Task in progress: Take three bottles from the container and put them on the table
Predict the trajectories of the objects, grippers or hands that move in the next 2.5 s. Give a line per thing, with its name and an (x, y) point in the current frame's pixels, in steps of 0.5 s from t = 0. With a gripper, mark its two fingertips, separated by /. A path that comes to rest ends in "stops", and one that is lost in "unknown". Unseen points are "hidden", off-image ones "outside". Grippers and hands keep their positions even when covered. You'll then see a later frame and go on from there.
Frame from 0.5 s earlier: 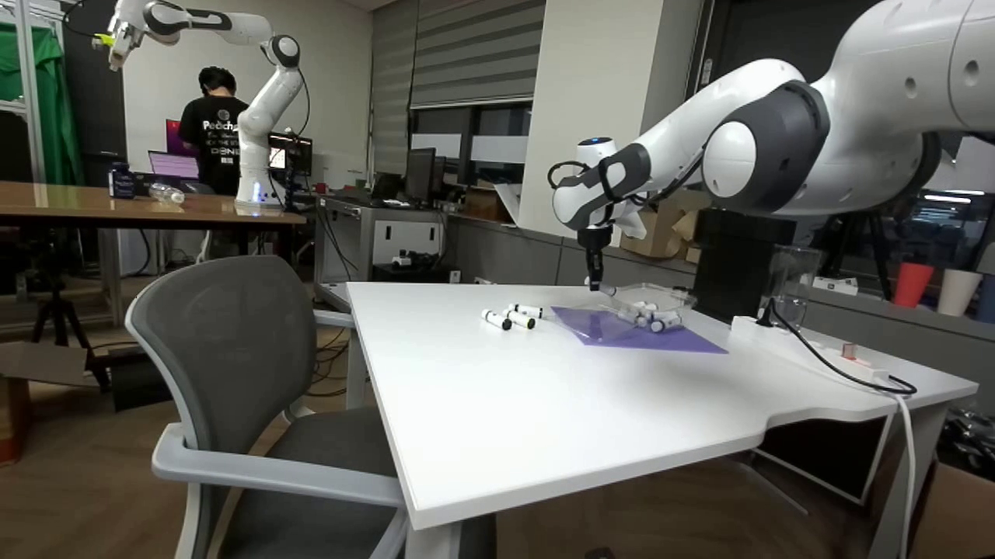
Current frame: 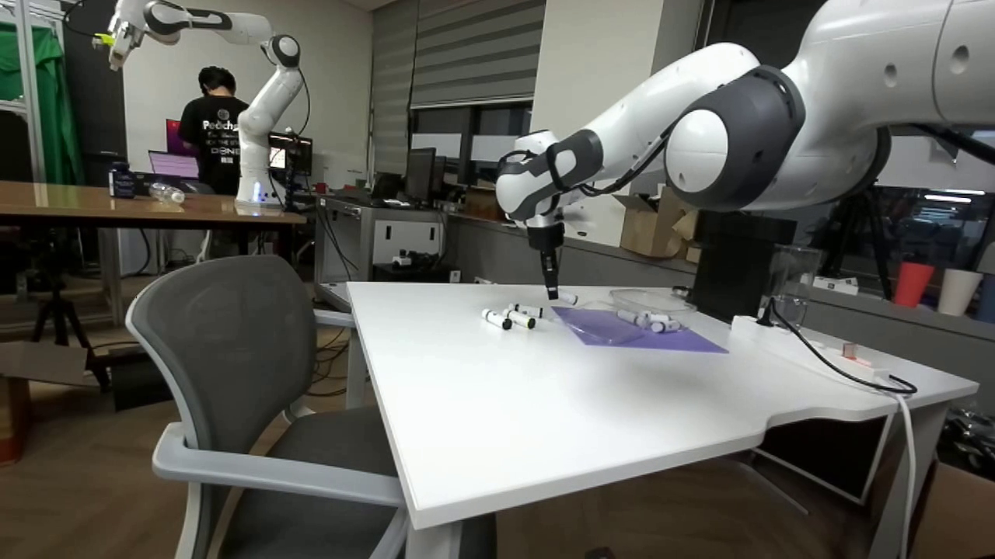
small white bottle: (564, 298) (553, 301) (542, 305) (532, 307) stops
gripper: (553, 291)/(554, 297) (541, 295)/(541, 300) (532, 300)/(532, 304) (521, 300)/(521, 305) (516, 298)/(515, 307) (517, 285)/(515, 302)

